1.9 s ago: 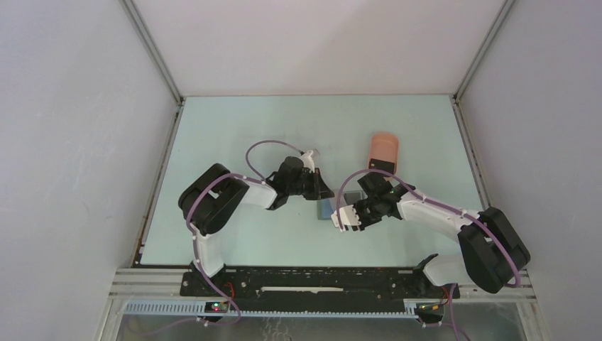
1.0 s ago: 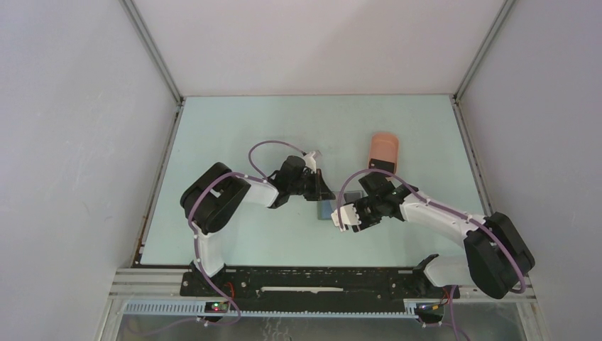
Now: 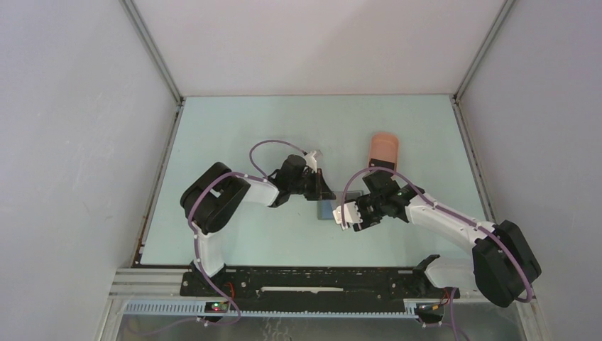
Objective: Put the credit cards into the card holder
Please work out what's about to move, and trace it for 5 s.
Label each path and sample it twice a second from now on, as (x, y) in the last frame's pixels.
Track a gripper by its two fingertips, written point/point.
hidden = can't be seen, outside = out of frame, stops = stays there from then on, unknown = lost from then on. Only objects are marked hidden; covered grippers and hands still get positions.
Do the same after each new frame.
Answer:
robot's right gripper: (359, 221)/(354, 209) (358, 218)/(354, 207) (359, 216)/(355, 206) (358, 217)/(355, 207) (358, 217)/(355, 208) (358, 217)/(355, 208) (358, 217)/(355, 208) (358, 217)/(355, 208) (358, 217)/(355, 208) (355, 216)/(353, 207) (345, 210)/(343, 202)

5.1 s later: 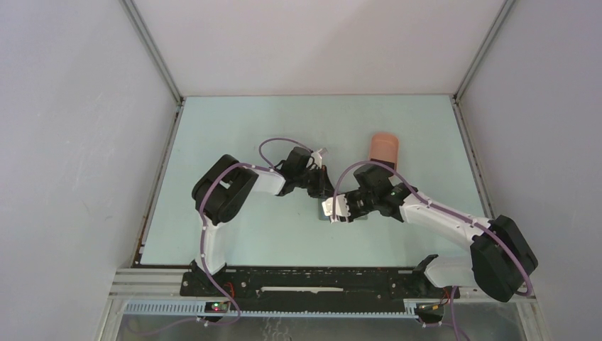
robot's right gripper: (342, 210)/(340, 203) (336, 211)/(333, 205) (335, 211)/(333, 205) (335, 207)/(333, 201) (330, 208)/(329, 206) (330, 204)/(330, 203) (331, 204)/(331, 204) stops

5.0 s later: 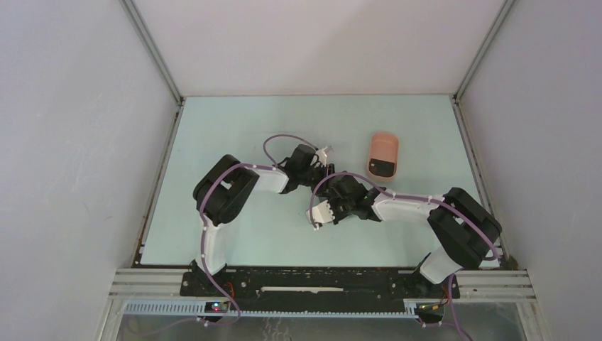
grey-green card holder: (342, 205) (342, 205) (343, 204) (345, 200) (347, 196) (348, 195) (349, 193) (350, 192) (349, 190) (333, 188) (331, 188)
pale credit card: hidden hidden hidden hidden hidden (349, 194) (349, 193) (350, 192) (348, 191) (332, 188) (330, 188)
robot's left gripper: (338, 196)/(344, 195) (338, 195)/(345, 194) (335, 192)/(342, 191) (319, 191)/(328, 190) (315, 198)/(320, 198) (331, 197)/(334, 197) (336, 207)/(339, 206) (335, 206)/(339, 205) (328, 196)/(333, 194) (310, 185)/(316, 184) (293, 166)/(302, 167)
robot's right gripper: (335, 202)/(335, 202) (337, 202)/(337, 202) (340, 201)/(340, 201) (341, 200)/(341, 199) (341, 195)/(341, 186) (348, 183)/(351, 176) (353, 180)/(357, 175) (357, 178)/(361, 174) (359, 183)/(363, 179) (357, 189)/(360, 186) (356, 164)/(369, 145)

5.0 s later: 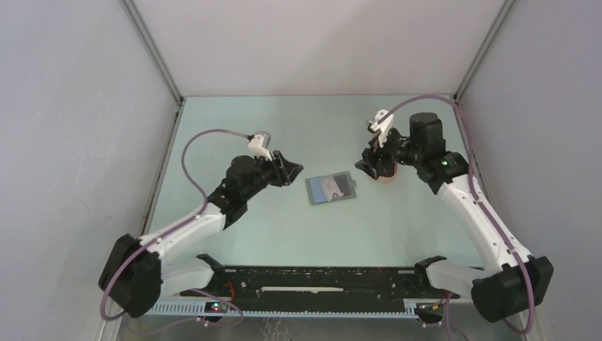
robot's left gripper: (293, 165)/(302, 166) (286, 169)/(302, 168) (315, 192)/(324, 189) (316, 193)/(326, 189) (318, 190)/(327, 187) (318, 189)/(326, 186) (319, 188)/(327, 185) (321, 188)/(328, 185) (324, 187)/(330, 184) (321, 194)/(328, 190) (322, 194)/(328, 190)
robot's right gripper: (356, 164)/(369, 145) (344, 173)/(356, 166) (345, 178)/(357, 175) (344, 180)/(355, 178) (345, 182)/(352, 181) (344, 184)/(350, 183) stops

